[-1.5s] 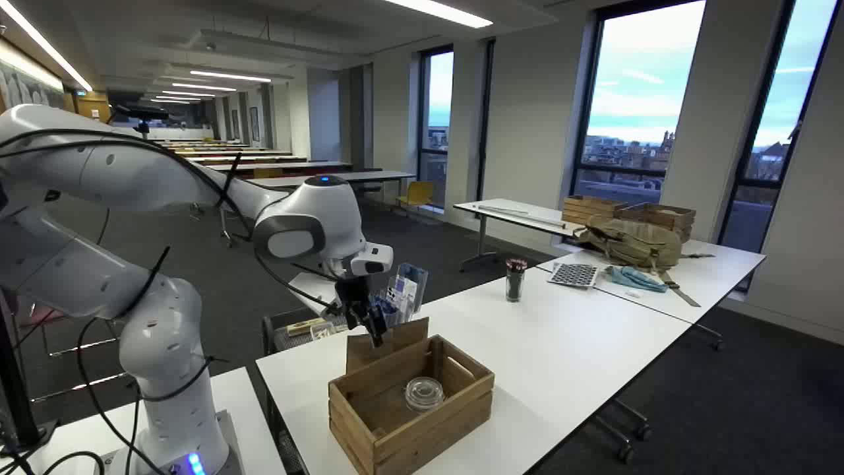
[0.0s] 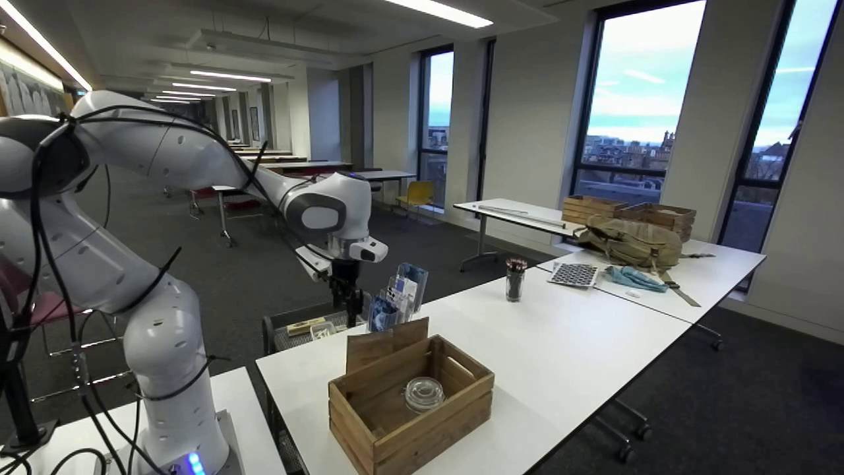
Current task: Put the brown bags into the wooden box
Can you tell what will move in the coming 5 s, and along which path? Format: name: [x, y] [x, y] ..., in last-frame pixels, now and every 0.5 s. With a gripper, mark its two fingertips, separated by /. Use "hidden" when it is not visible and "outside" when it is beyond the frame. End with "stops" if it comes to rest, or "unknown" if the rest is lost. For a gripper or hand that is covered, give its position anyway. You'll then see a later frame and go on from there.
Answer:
brown paper bag: [372, 362] [372, 362] [372, 362] [372, 362] [372, 362] [373, 361] [376, 359] [378, 358] [378, 337] [382, 324] [391, 320]
gripper: [350, 327]/[337, 309] [359, 319]/[346, 302] [371, 326]/[356, 309] [372, 327]/[357, 310] [369, 345]/[355, 326] [364, 355]/[356, 343] [364, 348]/[364, 347] [370, 340]/[369, 340] [371, 323]/[371, 323] [362, 298]/[362, 298] [360, 271]/[360, 271]

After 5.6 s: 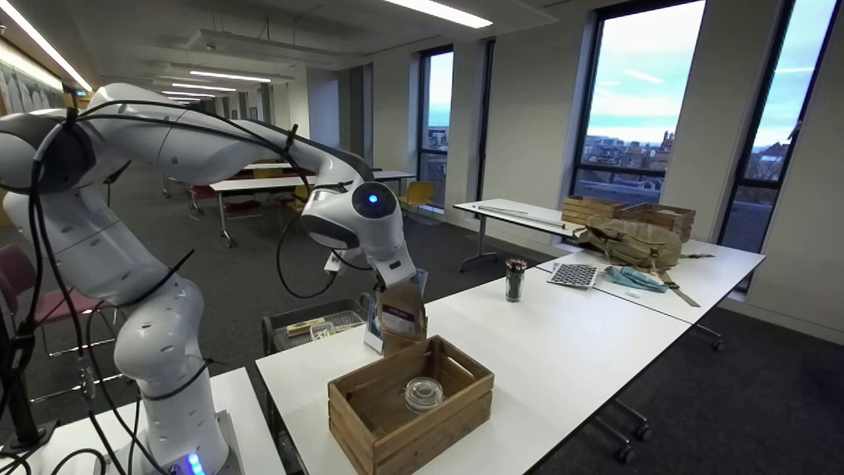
brown paper bag: [401, 314] [395, 346] [390, 378] [383, 386] [376, 389] [372, 392] stops
gripper: [389, 283]/[389, 282] [390, 329]/[390, 328] [382, 343]/[383, 343] [369, 350]/[369, 350] [360, 369]/[362, 367] [365, 374]/[376, 358] [373, 341]/[382, 317] [378, 304]/[374, 285] [395, 299]/[382, 284] [407, 313]/[391, 297] [412, 327]/[396, 310]

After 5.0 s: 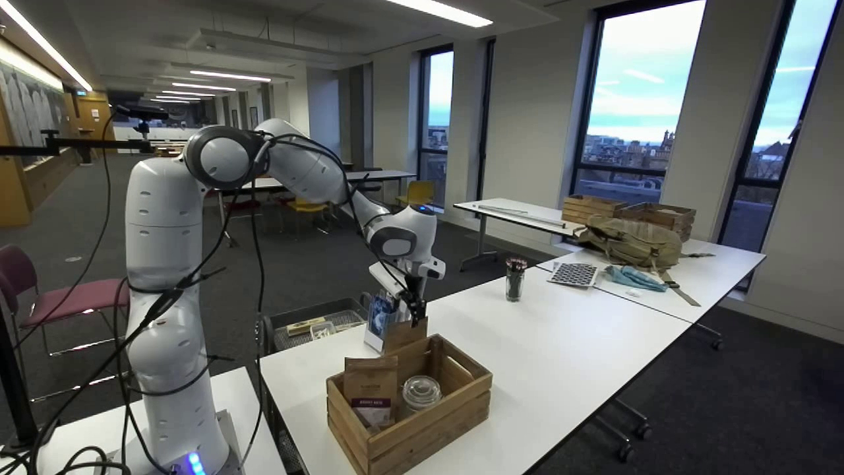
brown paper bag: [405, 350] [405, 348] [404, 335] [404, 321] [405, 303] [415, 300] [433, 318] [447, 344] [437, 366] [426, 368] [426, 368]
gripper: [412, 327]/[396, 310] [410, 337]/[399, 325] [408, 327]/[407, 326] [404, 301]/[404, 301] [403, 273]/[403, 273] [415, 268]/[415, 268] [442, 282]/[442, 282] [449, 311]/[449, 311] [437, 340]/[442, 333] [423, 329]/[432, 308] [375, 309]/[378, 287]

